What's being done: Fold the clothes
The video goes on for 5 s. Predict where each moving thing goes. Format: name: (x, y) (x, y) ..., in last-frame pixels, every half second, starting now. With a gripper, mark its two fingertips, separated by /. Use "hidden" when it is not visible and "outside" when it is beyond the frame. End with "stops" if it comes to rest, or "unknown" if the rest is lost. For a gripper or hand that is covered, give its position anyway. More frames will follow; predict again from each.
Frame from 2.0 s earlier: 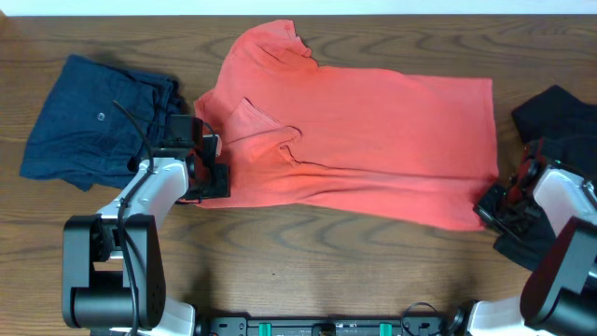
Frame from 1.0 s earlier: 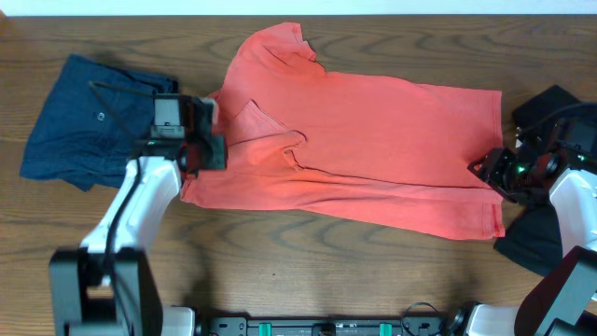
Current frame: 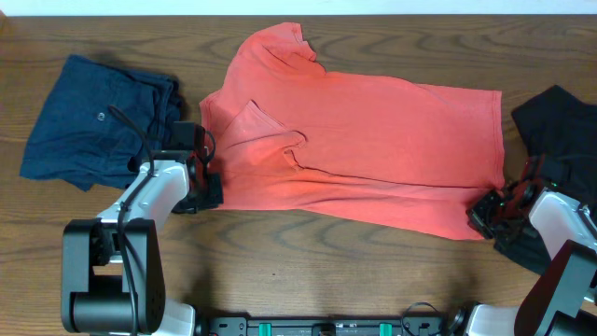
red t-shirt: (353, 145) (353, 145) (353, 145) (353, 145) (351, 144) (337, 167) (331, 178) stops
robot's left gripper: (200, 203)/(211, 202) (181, 230)/(189, 227) (172, 211)/(202, 199) (175, 216)/(207, 204) (192, 202)/(198, 199) (186, 241)/(187, 241) (174, 257)/(189, 251) (182, 132)/(207, 130) (224, 87)/(246, 91) (239, 79)/(262, 85) (247, 95)/(248, 95)
robot's right gripper: (471, 224)/(471, 224) (478, 232)/(485, 241) (473, 222)/(489, 246) (482, 227)/(482, 227) (481, 229)/(481, 229) (484, 247)/(484, 247) (488, 242)/(499, 258) (499, 156)/(514, 172) (487, 153)/(501, 167) (484, 156)/(498, 169) (486, 145)/(497, 152)

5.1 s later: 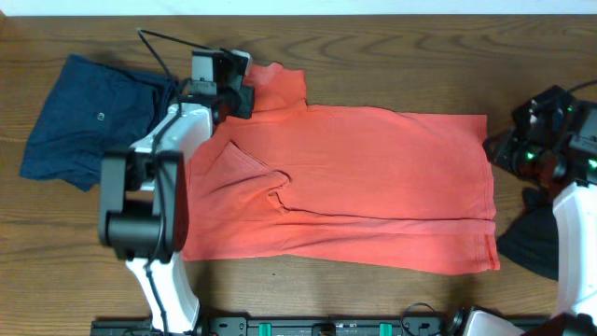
red t-shirt: (330, 183) (332, 186) (332, 186) (332, 187) (333, 200) (331, 213) (328, 217) (328, 217) (328, 217) (332, 216) (352, 213)
robot's left gripper: (246, 91)/(246, 91) (243, 97)/(244, 97) (244, 108)/(245, 108) (242, 104)/(243, 105) (221, 124)/(222, 124) (207, 173)/(208, 173) (196, 198)/(207, 199) (196, 181)/(219, 183) (205, 174)/(227, 176) (205, 172)/(228, 174) (206, 169)/(229, 171)
robot's right gripper: (484, 139)/(496, 146) (463, 118)/(483, 125) (474, 110)/(484, 114) (484, 128)/(484, 128) (505, 132)/(505, 132) (505, 186)/(505, 186) (508, 197)/(511, 199) (491, 188)/(517, 203) (472, 216)/(491, 232) (492, 213)/(492, 213) (503, 198)/(503, 198)

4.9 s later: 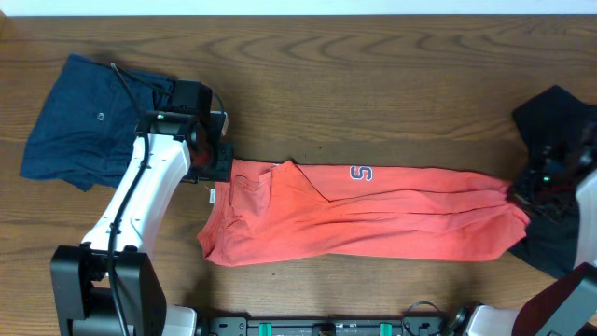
red t-shirt: (355, 213) (331, 212) (310, 209) (301, 209) (301, 209) (302, 209) (302, 209) (302, 209) (300, 212) (288, 199) (327, 214)
robot's left gripper: (206, 169)/(228, 171) (206, 169)/(229, 171) (206, 169)/(229, 171) (203, 170)/(231, 172) (203, 170)/(231, 172) (203, 171)/(231, 173) (205, 202)/(245, 201) (227, 201)/(245, 200) (238, 221)/(239, 221) (250, 174)/(251, 174) (324, 199)/(325, 199)
robot's right gripper: (512, 198)/(512, 198) (427, 187)/(427, 187) (330, 182)/(330, 182) (301, 184)/(324, 181) (338, 193)/(338, 193) (303, 223)/(304, 222) (355, 188)/(356, 188) (358, 187)/(360, 187) (370, 182)/(370, 182) (395, 174)/(396, 174) (402, 172)/(403, 172)

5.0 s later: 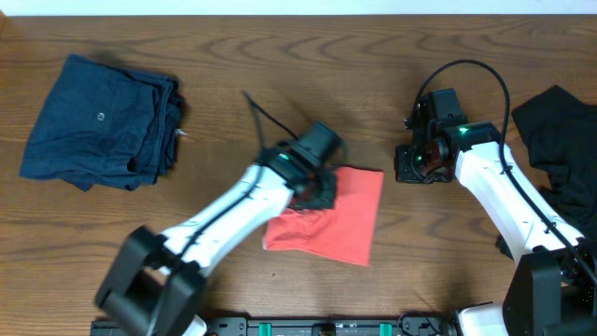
red t-shirt: (327, 214) (338, 219) (335, 218) (334, 217) (341, 218) (352, 220) (363, 222) (365, 221) (375, 224) stops
robot's left gripper: (324, 199)/(325, 199) (316, 215)/(345, 219) (275, 183)/(312, 189) (224, 166)/(261, 164) (213, 163)/(250, 159) (213, 163)/(250, 160) (213, 163)/(250, 160) (212, 163)/(250, 160) (214, 159)/(251, 157) (218, 159)/(254, 157) (296, 173)/(319, 182)
robot's right gripper: (402, 172)/(403, 172) (389, 170)/(398, 170) (326, 174)/(340, 166) (313, 189)/(330, 177) (342, 185)/(342, 185) (400, 183)/(419, 184) (335, 197)/(355, 186) (361, 218)/(361, 218) (387, 254)/(424, 246) (400, 201)/(414, 202) (405, 201)/(415, 203)

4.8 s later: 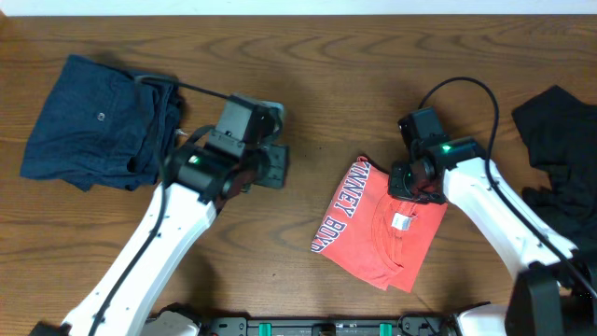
red t-shirt: (378, 225) (378, 225) (378, 225) (374, 216) (365, 193) (356, 170) (354, 166) (359, 166) (364, 162) (317, 145) (195, 111)
robot's left gripper: (271, 158)/(292, 163) (313, 189)/(336, 199) (342, 210)/(343, 211) (345, 216)/(345, 216) (321, 136)/(327, 136) (303, 162)/(330, 155) (295, 183)/(327, 169) (329, 180)/(355, 159) (343, 167)/(350, 162) (310, 167)/(312, 166) (141, 91)/(142, 89)
robot's right gripper: (399, 191)/(407, 192) (428, 214)/(431, 215) (413, 214)/(416, 215) (410, 209)/(413, 210) (385, 164)/(390, 164) (385, 151)/(387, 151) (386, 169)/(386, 169) (385, 170)/(386, 170) (378, 173)/(378, 173) (398, 173)/(399, 174) (406, 156)/(407, 156)

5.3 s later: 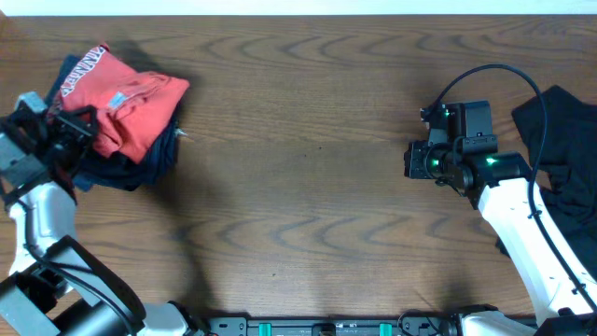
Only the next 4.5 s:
red t-shirt: (120, 103) (106, 106) stops
robot's left gripper: (89, 114)/(90, 112) (60, 152)/(73, 120) (42, 135)/(73, 111) (169, 146)/(221, 162) (155, 188)/(213, 206) stops
robot's right gripper: (406, 156)/(407, 156) (405, 157)/(407, 157) (400, 154)/(403, 154) (399, 140)/(444, 129) (409, 171)/(461, 156) (407, 188)/(458, 175) (415, 171)/(471, 152) (407, 201)/(458, 184) (399, 201)/(446, 184) (399, 201)/(446, 184)

